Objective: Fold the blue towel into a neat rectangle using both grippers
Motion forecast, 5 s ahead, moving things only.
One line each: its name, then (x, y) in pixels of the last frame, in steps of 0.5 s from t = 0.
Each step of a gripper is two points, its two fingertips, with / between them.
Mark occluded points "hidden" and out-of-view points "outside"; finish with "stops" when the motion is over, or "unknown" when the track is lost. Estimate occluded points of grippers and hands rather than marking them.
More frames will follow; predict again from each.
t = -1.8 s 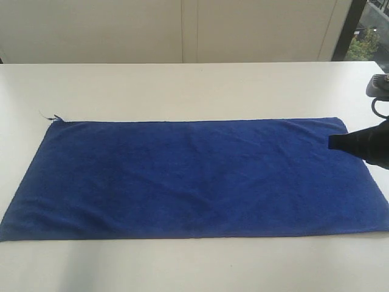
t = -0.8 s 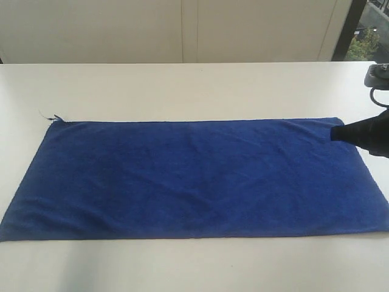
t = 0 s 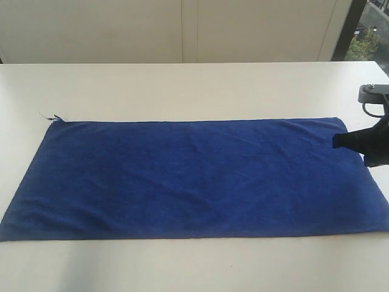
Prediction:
blue towel: (194, 181) (194, 181) (194, 181) (209, 177) (235, 174) (252, 170) (218, 162) (185, 168) (180, 172) (177, 175) (177, 175)
robot's right gripper: (366, 163)/(366, 163) (363, 150)/(363, 150) (344, 162)/(367, 163) (357, 158)/(358, 158) outside outside (291, 55)/(292, 55) (181, 60)/(182, 60) (114, 133)/(115, 133) (100, 143)/(118, 137) (148, 98)/(152, 96)

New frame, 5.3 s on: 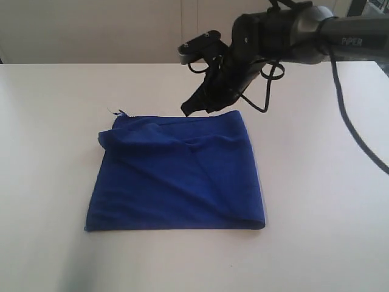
blue towel: (177, 175) (187, 169) (198, 164) (221, 172) (235, 177) (235, 177) (235, 177) (231, 175) (223, 169) (217, 162) (215, 159)
robot's right gripper: (207, 108)/(207, 108) (229, 118)/(229, 118) (257, 123)/(258, 123) (310, 161)/(310, 161) (305, 167)/(305, 167) (192, 159)/(192, 159) (168, 163)/(168, 163) (161, 164)/(161, 164) (158, 141)/(158, 141) (157, 130)/(157, 130) (155, 128)/(155, 127)

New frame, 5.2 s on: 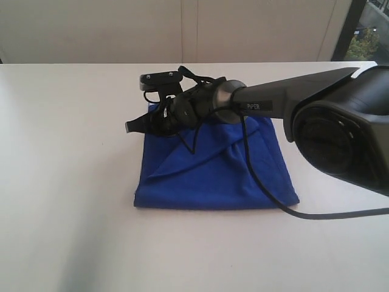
robot's right gripper: (155, 127)/(155, 127) (180, 102)/(180, 102) (282, 125)/(282, 125) (268, 114)/(268, 114) (258, 122)/(258, 122) (234, 127)/(234, 127) (244, 117)/(250, 116) (252, 127)/(255, 126) (251, 126)/(256, 125) (249, 123)/(257, 121) (243, 123)/(250, 121)

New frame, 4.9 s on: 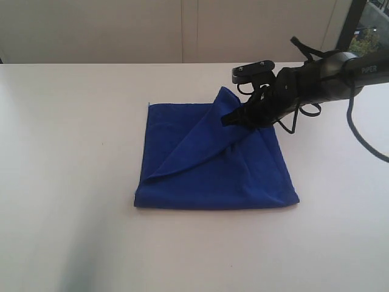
robot's right gripper: (243, 123)/(251, 121) (246, 122)/(247, 121) (205, 116)/(206, 116) (196, 129)/(197, 128) (201, 110)/(212, 106) (255, 110)/(255, 110) (242, 115)/(246, 116) (237, 117)/(244, 121) (234, 120)/(241, 124) (238, 121)/(238, 121) (243, 108)/(244, 108)

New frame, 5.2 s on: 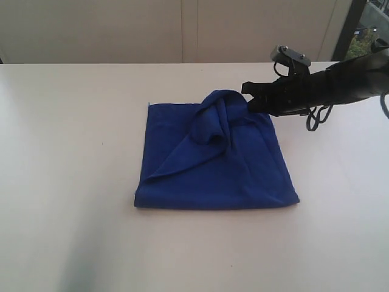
robot's left gripper: outside outside outside outside (111, 125)/(113, 125) (178, 121)/(180, 120) (188, 134)/(205, 130) (193, 139)/(208, 135) (198, 137)/(200, 136) (188, 108)/(190, 108) (152, 103)/(154, 104)
robot's right gripper: (248, 109)/(248, 109) (256, 110)/(256, 110) (251, 105)/(251, 105) (251, 105)/(251, 105) (251, 105)/(251, 105) (251, 105)/(251, 105) (251, 105)/(251, 105) (252, 104)/(252, 104) (252, 104)/(252, 104) (256, 107)/(256, 107) (277, 91)/(277, 91)

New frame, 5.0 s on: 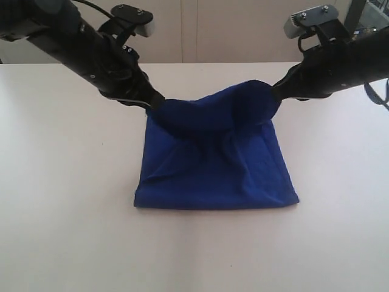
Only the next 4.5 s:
blue towel: (215, 153) (215, 158) (211, 175) (211, 175) (211, 175) (210, 176) (210, 176) (210, 175) (211, 170) (213, 158)
robot's left gripper: (152, 103)/(154, 104) (126, 122)/(129, 123) (132, 159)/(134, 160) (136, 161)/(138, 163) (136, 161)/(138, 162) (136, 161)/(138, 162) (136, 161)/(138, 162) (136, 161)/(138, 162) (136, 159)/(139, 161) (121, 137)/(123, 139)
robot's right gripper: (277, 91)/(277, 91) (305, 95)/(305, 95) (301, 130)/(301, 130) (231, 224)/(243, 221) (211, 236)/(223, 234) (206, 240)/(218, 237) (203, 242)/(214, 239) (210, 240)/(210, 240) (224, 183)/(224, 183) (308, 113)/(308, 113)

